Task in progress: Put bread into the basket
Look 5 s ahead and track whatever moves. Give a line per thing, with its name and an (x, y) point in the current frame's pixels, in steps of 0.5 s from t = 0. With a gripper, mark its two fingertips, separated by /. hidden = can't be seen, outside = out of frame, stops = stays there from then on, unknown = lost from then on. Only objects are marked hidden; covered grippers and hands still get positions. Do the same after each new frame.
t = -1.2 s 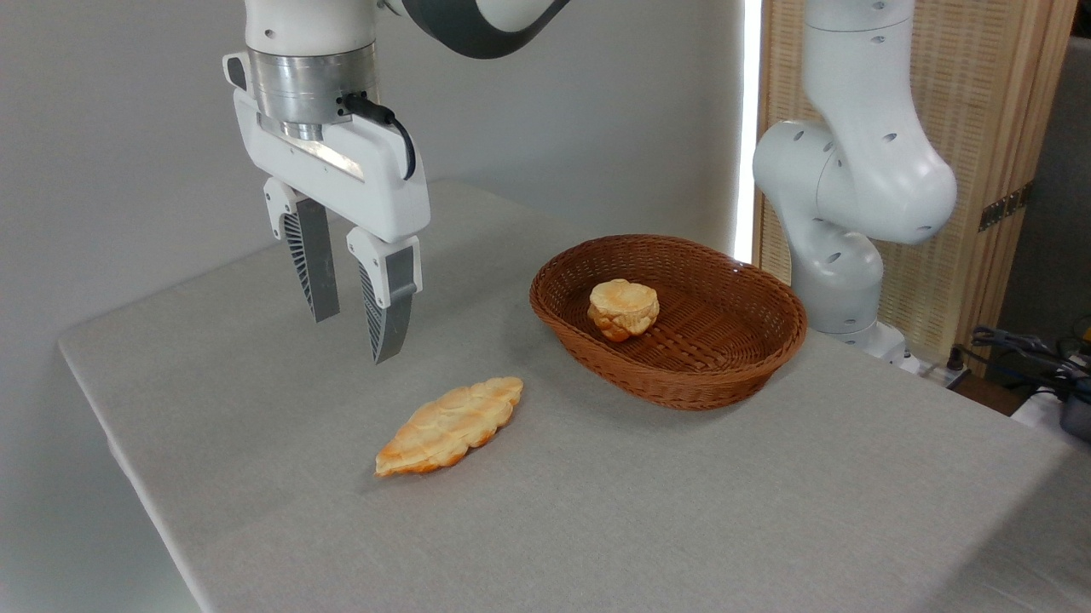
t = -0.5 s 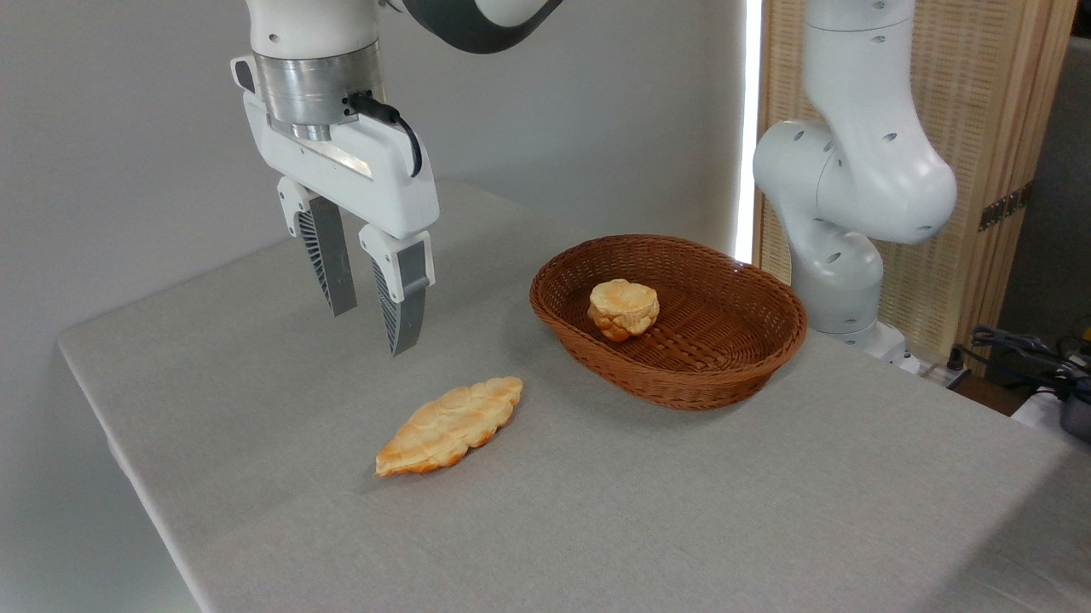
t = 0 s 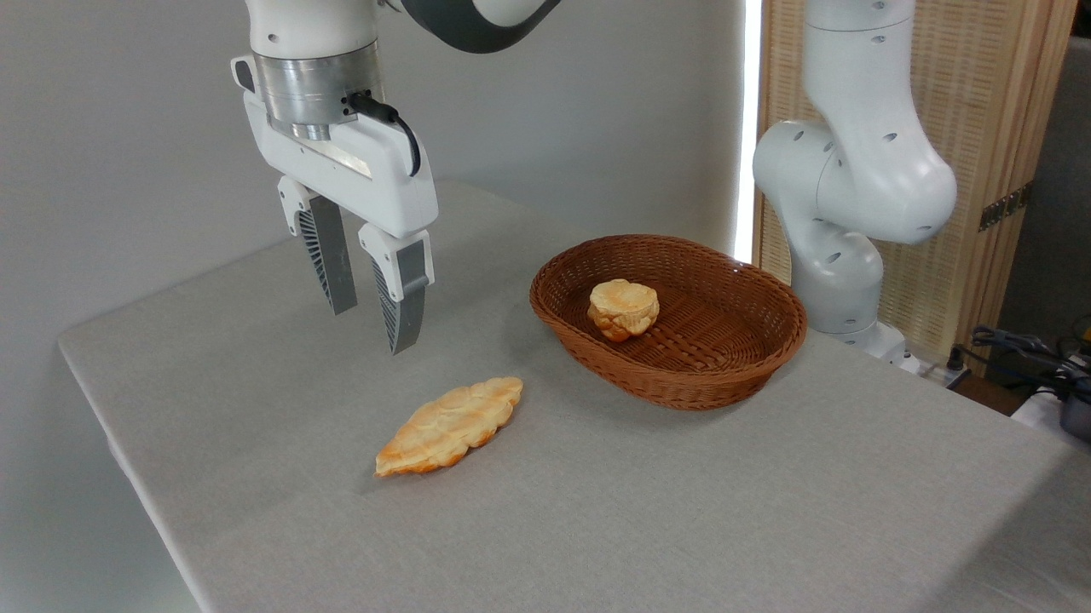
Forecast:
robot gripper: (344, 312)/(402, 351) (344, 312)/(402, 351) (348, 310)/(406, 349) (348, 310)/(406, 349) (364, 324)/(419, 365) (381, 339)/(432, 380) (405, 362)/(453, 406) (428, 391)/(469, 435) (429, 402)/(466, 444) (432, 408)/(467, 449) (430, 405)/(456, 436)

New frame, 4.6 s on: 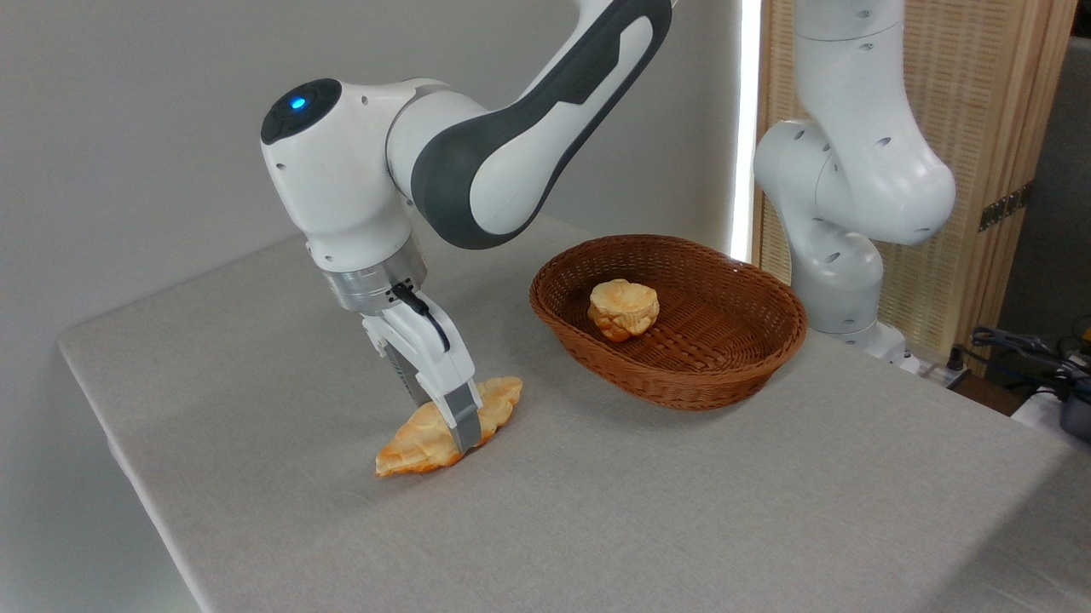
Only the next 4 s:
long leaf-shaped bread: (450, 426) (442, 421) (452, 315) (575, 288) (606, 299) (638, 310) (651, 334) stops
robot gripper: (433, 409)/(467, 450) (430, 404)/(453, 433) (438, 295)/(467, 324) (561, 272)/(590, 298) (592, 284)/(623, 312) (622, 296)/(656, 325) (610, 291)/(656, 327) (499, 269)/(544, 306) (397, 295)/(447, 335)

